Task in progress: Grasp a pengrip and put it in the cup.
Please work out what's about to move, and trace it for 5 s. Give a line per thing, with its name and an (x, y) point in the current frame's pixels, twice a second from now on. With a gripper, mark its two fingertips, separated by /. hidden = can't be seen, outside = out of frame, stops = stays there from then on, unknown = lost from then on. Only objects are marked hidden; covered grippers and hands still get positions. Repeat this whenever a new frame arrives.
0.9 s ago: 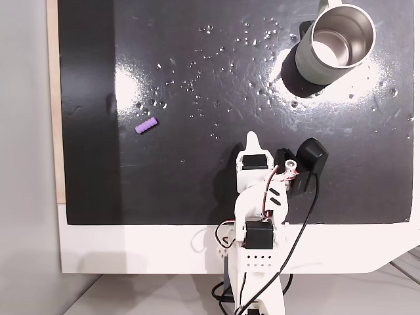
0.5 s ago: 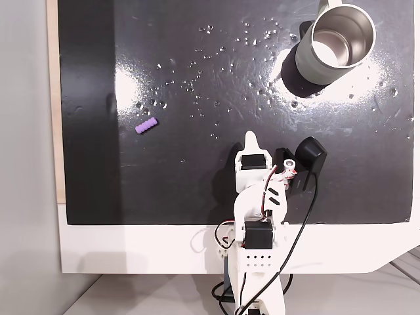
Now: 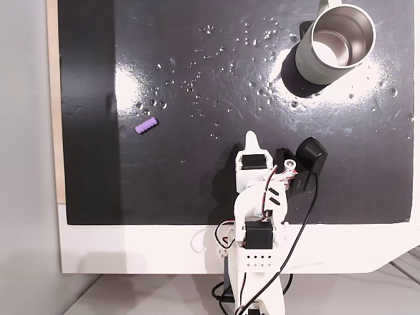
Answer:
gripper: (253, 136)/(253, 136) (243, 130)/(243, 130) (218, 106)/(218, 106) (163, 95)/(163, 95) (152, 103)/(152, 103) (146, 121)/(146, 120) (145, 121)/(140, 111) (151, 127)/(144, 108) (151, 126)/(147, 115) (150, 130)/(150, 130) (153, 111)/(152, 110)

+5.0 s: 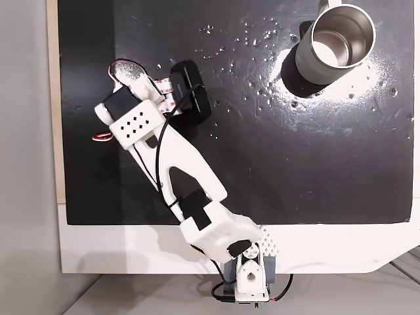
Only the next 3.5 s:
purple pen grip: hidden hidden (240, 45) (314, 36) (344, 33) (348, 38) (336, 45) hidden
gripper: (153, 111)/(152, 110) (164, 78)/(164, 78) (228, 50)/(228, 50) (322, 38)/(322, 37) (356, 39)/(356, 38) (355, 45)/(355, 44) (349, 45)/(358, 29) (348, 45)/(362, 20)

